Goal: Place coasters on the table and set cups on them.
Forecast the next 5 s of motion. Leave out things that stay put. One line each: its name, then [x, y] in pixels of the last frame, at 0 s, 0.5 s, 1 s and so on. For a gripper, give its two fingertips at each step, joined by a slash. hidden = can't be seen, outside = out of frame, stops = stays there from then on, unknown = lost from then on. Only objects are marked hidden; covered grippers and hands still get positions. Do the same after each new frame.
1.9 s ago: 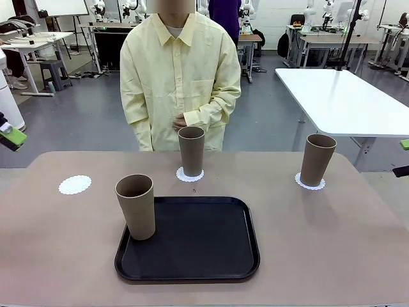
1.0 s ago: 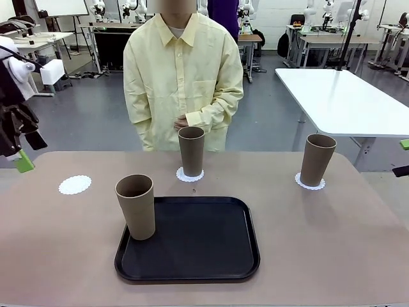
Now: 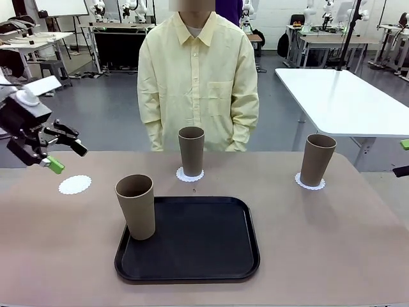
robot's left gripper: [62, 171]/[85, 155] [48, 180]/[73, 163] [59, 188]/[75, 168] [60, 189]/[75, 169] [66, 186]/[81, 163] [72, 209]/[89, 183] [95, 208]/[107, 183] [110, 226]/[123, 201] [113, 225]/[125, 200] [113, 225]/[125, 200] [119, 223]/[131, 200]

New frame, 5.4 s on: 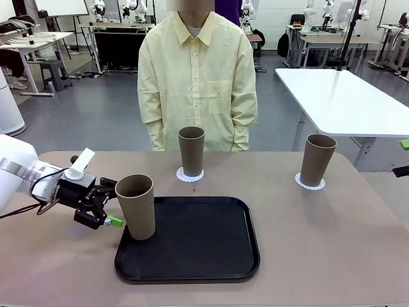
brown cup: [136, 207] [138, 207] [141, 206] [142, 206] [142, 205] [138, 176] [126, 134] [117, 129] [92, 129] [73, 128] [68, 128]
robot's left gripper: [122, 224]/[134, 200] [130, 228]/[142, 205] [138, 229]/[149, 204] [143, 227]/[153, 202] [150, 230]/[161, 201] [144, 208]/[155, 179] [131, 148]/[141, 121] [130, 152]/[140, 126] [97, 153]/[106, 129] [77, 146]/[84, 125] [75, 147]/[83, 125]

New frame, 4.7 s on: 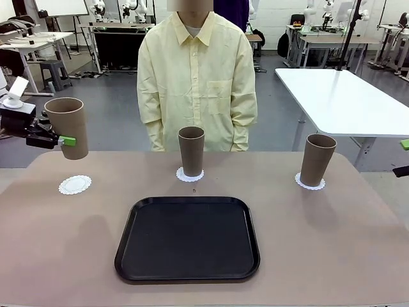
brown cup: [68, 127] [68, 129] [68, 136] [68, 144] [59, 150] [60, 159] [61, 162] [62, 163] stops
robot's left gripper: [75, 146]/[82, 125] [75, 147]/[82, 126] [74, 150]/[81, 130] [74, 159]/[81, 141] [63, 165]/[72, 148] [64, 174]/[74, 157] [64, 175]/[75, 157] [65, 180]/[77, 161] stops

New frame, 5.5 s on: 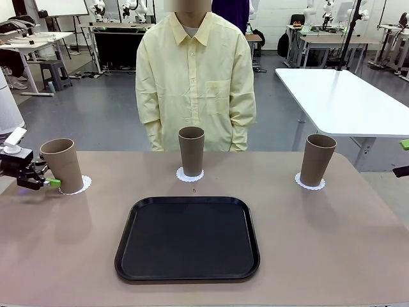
robot's left gripper: [62, 183]/[73, 166] [52, 189]/[65, 171] [25, 163]/[36, 144] outside outside/[7, 124] [8, 147]/[14, 126] [8, 147]/[14, 125] outside outside outside outside

